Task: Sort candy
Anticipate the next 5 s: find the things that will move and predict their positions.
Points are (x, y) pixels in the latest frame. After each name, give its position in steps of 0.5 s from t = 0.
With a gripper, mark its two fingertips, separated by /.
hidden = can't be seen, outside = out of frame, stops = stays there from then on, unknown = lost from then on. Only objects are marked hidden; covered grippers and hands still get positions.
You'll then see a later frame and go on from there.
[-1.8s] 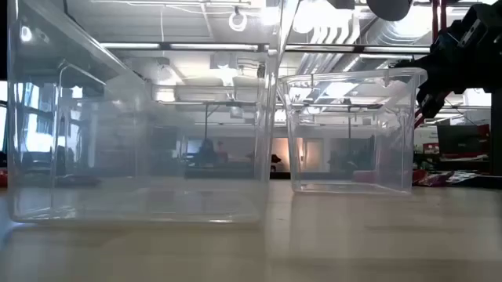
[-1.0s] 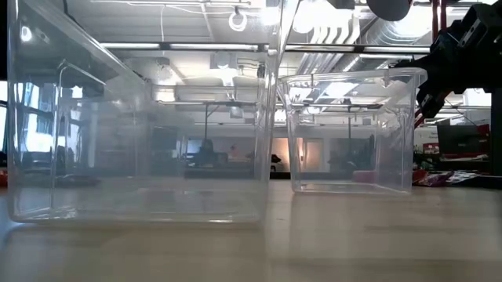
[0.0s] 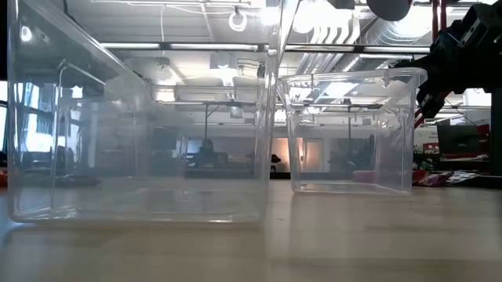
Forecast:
robot's left gripper: (128, 69)/(128, 69) (128, 69)/(128, 69) (128, 69)/(128, 69) (128, 69)/(128, 69) (128, 66)/(128, 66) outside outside outside outside outside (192, 86)/(192, 86)
robot's right gripper: (391, 76)/(391, 76) (391, 76)/(391, 76) (391, 76)/(391, 76) (391, 76)/(391, 76) (391, 76)/(391, 76) (391, 76)/(391, 76) (391, 76)/(391, 76) outside outside outside outside

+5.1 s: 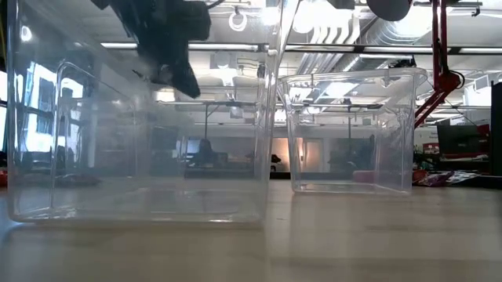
clear plastic bin: (147, 114) (180, 126) (201, 133) (202, 133) (202, 133) (179, 135) stops
clear plastic bin: (352, 130) (352, 130) (352, 130) (352, 130) (352, 130) (296, 136) stops
clear plastic bin: (117, 139) (117, 139) (117, 139) (117, 139) (117, 139) (103, 139) stops
purple candy packet: (74, 180) (74, 180) (74, 180) (74, 180) (74, 180) (74, 180) (74, 180) (74, 180) (74, 180) (73, 181) (78, 126)
robot's left gripper: (200, 97)/(200, 97) (213, 114)/(213, 114) (222, 83)/(222, 83) outside outside (145, 42)/(145, 42) (83, 66)/(83, 66) (46, 142)/(47, 142) (43, 172)/(51, 175) (67, 181)/(82, 185) (72, 184)/(78, 185)
robot's right gripper: outside outside outside (454, 38)/(454, 38) (406, 115)/(406, 115) (343, 128)/(343, 128) (344, 100)/(344, 100) (348, 94)/(348, 94) stops

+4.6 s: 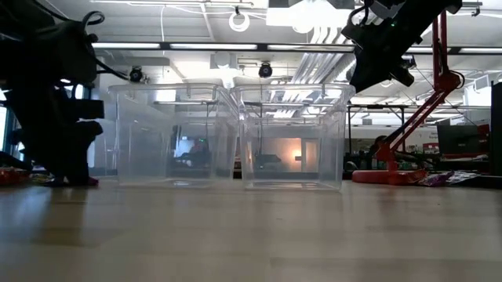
purple candy packet: (72, 181) (79, 112) (87, 44) (95, 29) (106, 94) (117, 160) (119, 173) stops
robot's left gripper: (64, 184)/(82, 188) (73, 181)/(75, 181) (72, 70)/(72, 68) (141, 27)/(141, 26) (99, 72)/(108, 72) (108, 48)/(112, 22) outside outside outside (42, 89)/(42, 89) outside
robot's right gripper: (349, 95)/(349, 95) (348, 94)/(348, 94) (348, 94)/(348, 94) (342, 89)/(342, 89) (341, 88)/(341, 88) (341, 88)/(341, 88) (341, 89)/(341, 89) (342, 89)/(342, 89) (344, 91)/(344, 91) stops

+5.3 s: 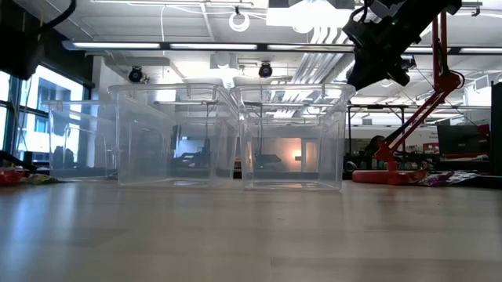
purple candy packet: hidden hidden hidden hidden (96, 92) (99, 172) stops
robot's left gripper: outside outside outside (119, 8)/(119, 7) (96, 67)/(104, 68) (81, 71)/(93, 54) outside outside outside outside outside

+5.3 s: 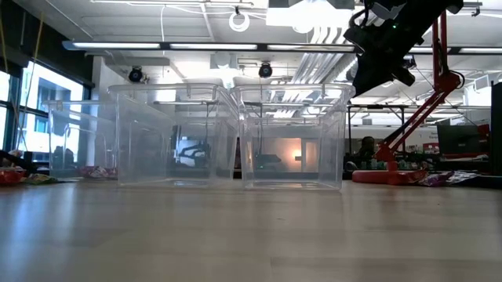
clear plastic bin: (176, 135) (177, 132) (178, 130) (167, 114) (168, 115) (182, 131) (186, 137) stops
purple candy packet: hidden hidden (4, 184) (4, 186) (4, 188) (4, 188) (4, 188) (4, 188) (4, 193) (5, 179) (116, 29)
robot's left gripper: outside outside outside (10, 145)/(8, 144) (56, 158)/(48, 155) (73, 182)/(71, 181) (11, 129)/(4, 109) (33, 149)/(23, 143) (14, 186)/(6, 187) outside (103, 31)/(103, 31)

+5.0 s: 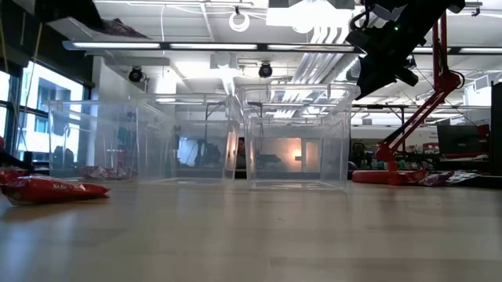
purple candy packet: (116, 29) (106, 107) (98, 172) stops
robot's left gripper: (103, 31)/(103, 31) (94, 81)/(95, 82) (113, 65)/(121, 65) (122, 29)/(133, 20) (134, 32)/(144, 24) (136, 35)/(146, 26) (136, 35)/(145, 27) (136, 35)/(145, 27) (135, 35)/(144, 28) outside outside
robot's right gripper: (355, 99)/(355, 99) (355, 99)/(355, 99) (340, 48)/(342, 52) outside/(500, 50) outside outside outside outside outside (439, 90)/(439, 90) outside

